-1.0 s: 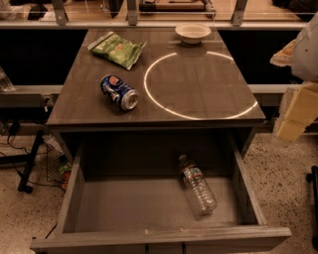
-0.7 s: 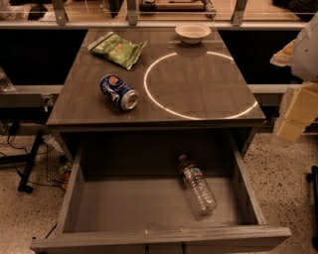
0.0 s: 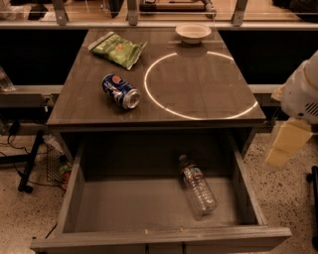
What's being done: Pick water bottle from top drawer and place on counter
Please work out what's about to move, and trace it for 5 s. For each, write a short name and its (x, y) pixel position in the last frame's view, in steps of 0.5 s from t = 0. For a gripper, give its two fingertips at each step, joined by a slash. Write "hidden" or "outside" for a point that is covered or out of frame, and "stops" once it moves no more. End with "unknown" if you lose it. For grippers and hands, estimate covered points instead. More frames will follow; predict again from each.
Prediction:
clear plastic water bottle: (198, 186) (198, 186) (198, 186) (198, 186) (198, 186) (194, 187) (190, 188) (196, 180) (213, 154) (213, 154) (219, 153)
robot gripper with yellow fingers: (271, 167)/(273, 96) (242, 191)/(257, 134) (222, 204)/(238, 156) (203, 210)/(223, 169) (183, 212)/(205, 175) (183, 208)/(200, 179) (182, 204)/(196, 184) (189, 195)/(202, 175) (210, 168)/(220, 145) (211, 168)/(220, 144) (219, 168)/(226, 143)

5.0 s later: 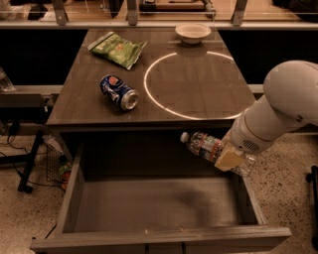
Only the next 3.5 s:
clear plastic water bottle: (219, 153) (229, 133) (230, 109) (215, 87) (206, 81) (201, 84) (200, 88) (200, 88)
robot gripper with yellow fingers: (219, 168)/(226, 143) (230, 149)/(235, 122) (230, 124)/(235, 97) (214, 100)/(223, 77) (205, 94)/(215, 72) (198, 96)/(209, 75) (196, 106)/(214, 67) (204, 104)/(221, 64)

